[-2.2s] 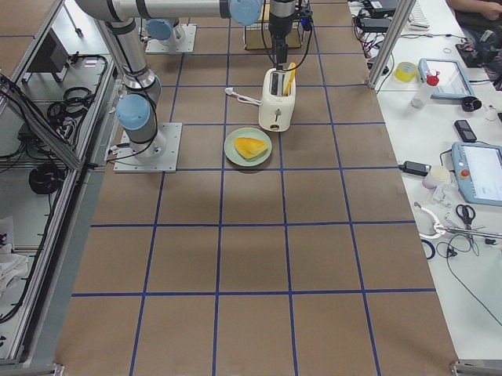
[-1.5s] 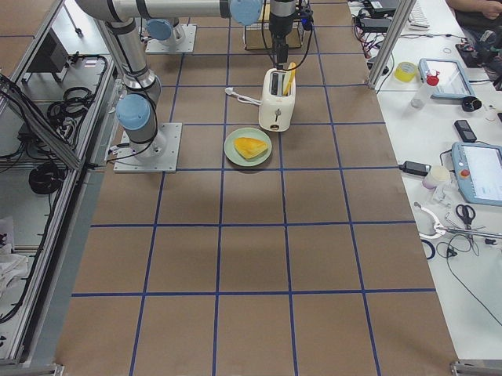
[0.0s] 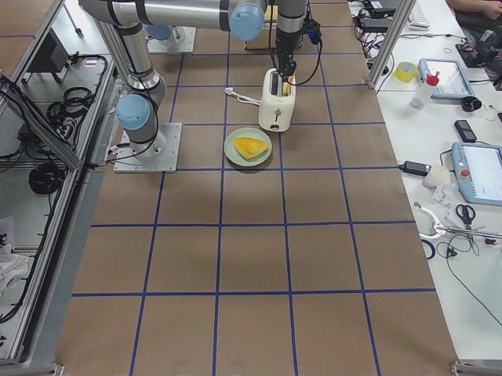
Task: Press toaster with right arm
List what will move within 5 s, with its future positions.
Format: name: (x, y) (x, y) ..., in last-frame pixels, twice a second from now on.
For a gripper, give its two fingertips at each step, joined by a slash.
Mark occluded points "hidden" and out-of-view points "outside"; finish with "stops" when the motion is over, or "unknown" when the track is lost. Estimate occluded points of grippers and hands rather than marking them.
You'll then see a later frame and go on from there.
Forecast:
robot gripper: (284, 81)/(286, 81) (286, 89)/(289, 89) (289, 92)/(291, 92) (288, 96)/(291, 96) (284, 102)/(286, 103) (280, 109)/(282, 109) (277, 112)/(280, 113) (277, 113)/(279, 113) (277, 114)/(279, 115) (276, 116)/(279, 117) (276, 118)/(278, 119)

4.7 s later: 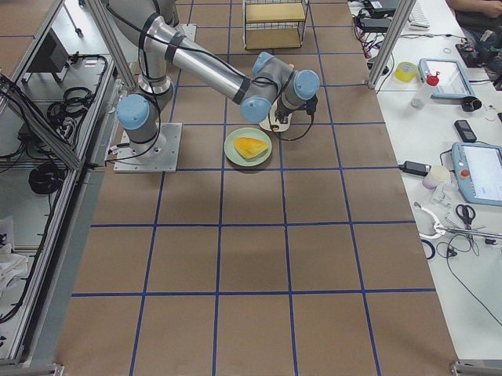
robot gripper: (276, 117)/(278, 118) (275, 119)/(278, 120) (275, 121)/(277, 121) (275, 122)/(277, 123) (275, 121)/(277, 121) (276, 117)/(278, 118) (277, 112)/(279, 113) (279, 100)/(282, 101) (282, 88)/(285, 88) (283, 79)/(285, 79) (283, 71)/(285, 71)

